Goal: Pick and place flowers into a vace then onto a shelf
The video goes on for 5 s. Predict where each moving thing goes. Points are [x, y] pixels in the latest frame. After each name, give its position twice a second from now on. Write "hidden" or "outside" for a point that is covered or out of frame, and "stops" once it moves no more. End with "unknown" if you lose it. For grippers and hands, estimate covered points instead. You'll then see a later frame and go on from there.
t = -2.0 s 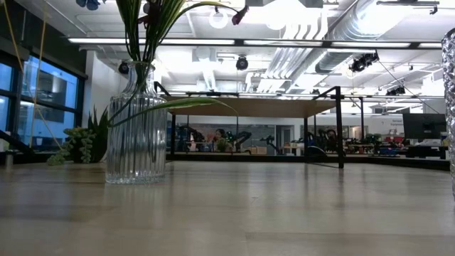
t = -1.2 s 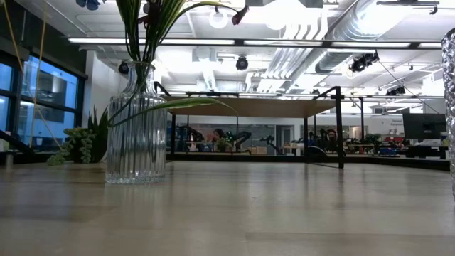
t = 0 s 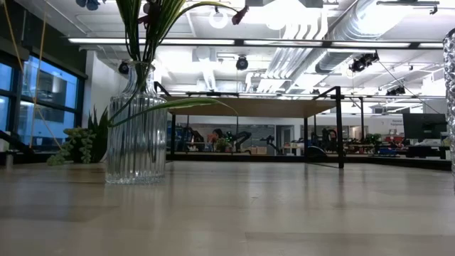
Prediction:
textured clear glass vase: [451, 104] [451, 104] [451, 104] [451, 104] hidden hidden hidden hidden [454, 71] stops

